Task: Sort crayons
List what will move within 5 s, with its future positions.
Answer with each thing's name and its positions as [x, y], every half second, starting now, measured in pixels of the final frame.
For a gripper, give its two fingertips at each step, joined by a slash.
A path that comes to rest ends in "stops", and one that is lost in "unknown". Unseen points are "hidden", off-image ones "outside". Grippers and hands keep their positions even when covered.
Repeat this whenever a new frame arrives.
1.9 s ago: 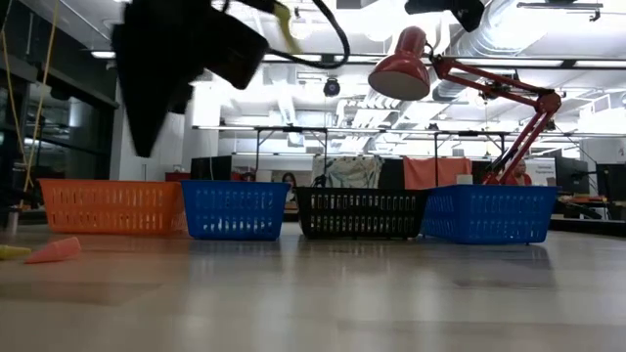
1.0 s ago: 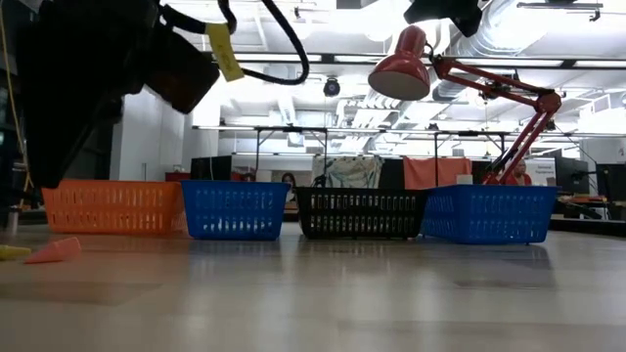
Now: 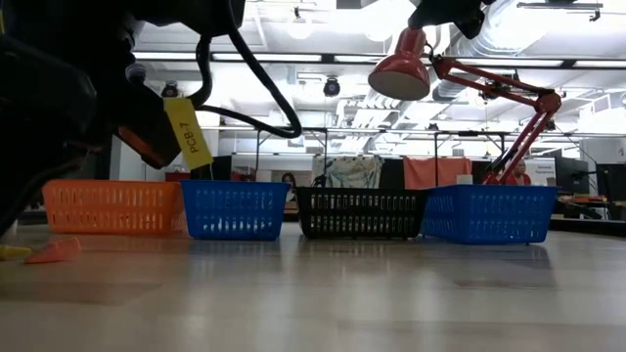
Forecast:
yellow crayon: [8, 252] [5, 256] [5, 256] [41, 215] [235, 231] [389, 243] hidden hidden hidden hidden hidden
robot's left gripper: outside outside outside [19, 217]/[19, 217] [208, 118]/[208, 118] [324, 58]/[324, 58] [324, 54]/[324, 54] [324, 51]/[324, 51] stops
robot's right gripper: [410, 26]/[410, 26] [411, 27]/[411, 27] [411, 27]/[411, 27] [411, 27]/[411, 27] [412, 28]/[412, 28] [415, 26]/[415, 26] [529, 79]/[529, 80] outside outside outside outside

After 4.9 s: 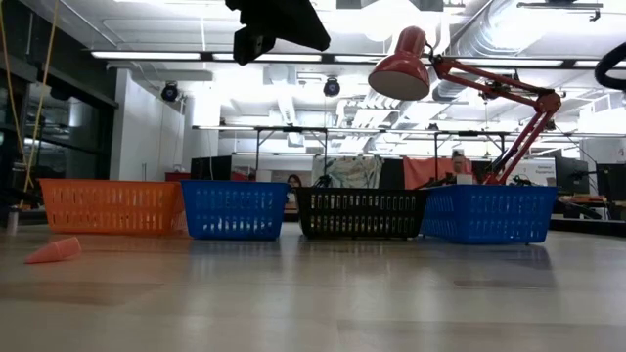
tan crayon: hidden [585, 106] hidden hidden hidden hidden [344, 163] hidden hidden hidden hidden
robot's left gripper: [325, 47]/[325, 47] outside outside outside outside outside outside outside outside [280, 32]/[282, 29] [174, 165]/[187, 165]
robot's right gripper: outside outside [434, 11]/[434, 12] outside outside [340, 84]/[340, 84] [338, 155]/[338, 156] [343, 148]/[350, 156] [398, 67]/[403, 81] [407, 69]/[412, 81] [405, 75]/[411, 87]

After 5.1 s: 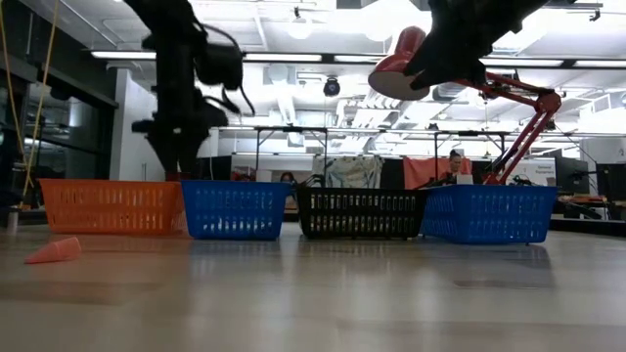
beige crayon: hidden hidden hidden hidden hidden hidden [300, 61] [318, 96] [336, 131] [353, 166] hidden
robot's left gripper: [174, 176]/[187, 176] [160, 211]/[170, 215] [141, 223]/[149, 227] [141, 227]/[141, 227] [152, 221]/[152, 221] [202, 188]/[202, 188] [303, 56]/[303, 55] [308, 2]/[308, 2] [333, 54]/[333, 54] [355, 165]/[356, 165] [340, 145]/[348, 139]
robot's right gripper: [405, 74]/[412, 87] [404, 74]/[412, 87] [404, 74]/[412, 88] [405, 74]/[413, 88] [405, 75]/[413, 88] [405, 75]/[413, 88] [401, 68]/[408, 83] outside/[379, 13] stops

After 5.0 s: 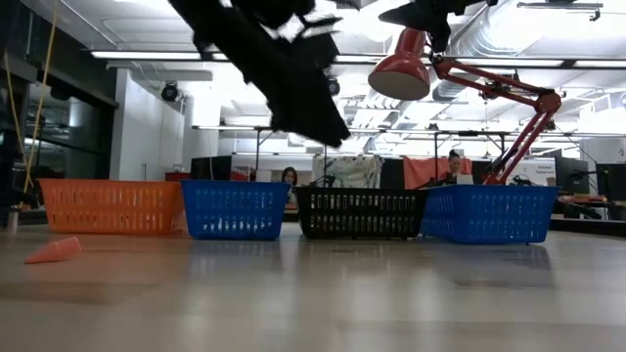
grey-brown crayon: hidden hidden hidden hidden hidden hidden hidden hidden hidden [395, 154] [315, 19]
robot's left gripper: [340, 145]/[348, 139] outside [283, 0]/outside [283, 1]/outside [282, 7]/outside [282, 10]/outside [281, 14]/outside [280, 17]/outside [280, 17]/outside outside outside
robot's right gripper: outside/[380, 17] [380, 2]/[380, 21] [379, 0]/[380, 19] [379, 6]/[381, 26] [406, 162]/[419, 166] [429, 216]/[442, 212] [434, 226]/[448, 224] [439, 232]/[442, 232] [438, 223]/[438, 223] [381, 149]/[381, 149] outside

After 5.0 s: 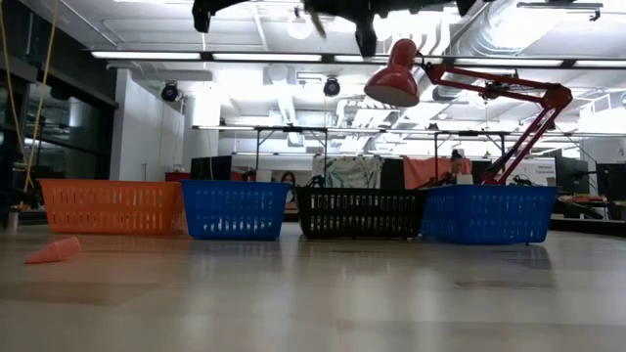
grey-brown crayon: [315, 19] hidden hidden [337, 130] hidden hidden hidden hidden hidden hidden hidden
robot's left gripper: outside outside outside outside outside outside outside [267, 14]/outside [194, 121]/[201, 110] [50, 160]/[53, 156] outside
robot's right gripper: outside outside outside [327, 59]/[327, 59] [336, 154]/[337, 155] [337, 126]/[340, 136] [383, 45]/[381, 63] [374, 39]/[375, 57] [384, 40]/[387, 60] [450, 43]/[441, 62] [444, 29]/[436, 51]

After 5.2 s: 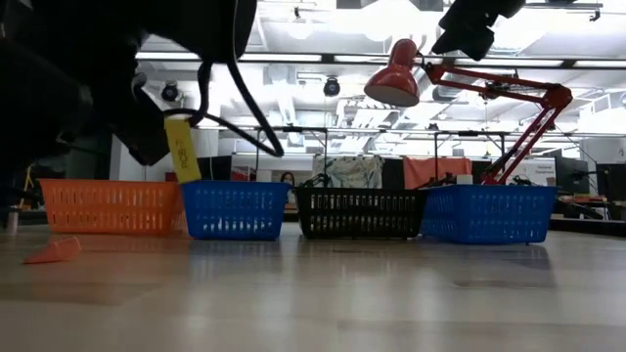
long yellow crayon: hidden hidden hidden hidden hidden [49, 156] [288, 65] hidden hidden hidden hidden
robot's left gripper: outside outside outside outside outside [47, 177]/[47, 177] [319, 34]/[319, 34] outside outside outside outside
robot's right gripper: [443, 29]/[436, 51] [443, 30]/[436, 52] [441, 33]/[435, 53] [441, 33]/[435, 53] [440, 33]/[435, 53] [440, 32]/[434, 53] [448, 11]/[439, 34] outside outside outside outside/[424, 5]

